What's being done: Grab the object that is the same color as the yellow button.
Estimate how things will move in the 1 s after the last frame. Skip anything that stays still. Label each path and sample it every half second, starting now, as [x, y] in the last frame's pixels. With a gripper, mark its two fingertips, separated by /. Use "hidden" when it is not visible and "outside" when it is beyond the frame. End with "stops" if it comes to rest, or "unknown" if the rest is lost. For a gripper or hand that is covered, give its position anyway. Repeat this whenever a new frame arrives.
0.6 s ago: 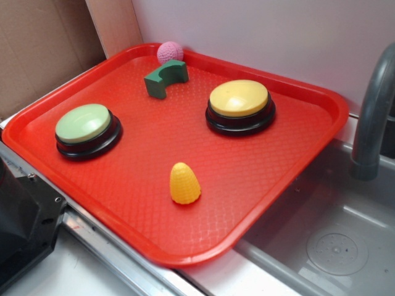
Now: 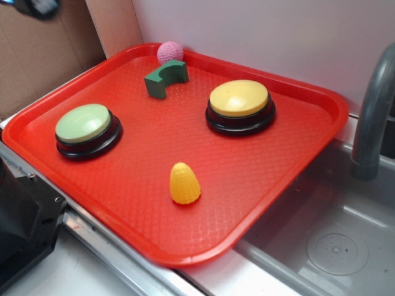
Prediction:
robot's right gripper: [32, 16]/[58, 30] [154, 146]/[159, 183] [213, 190]/[219, 225]

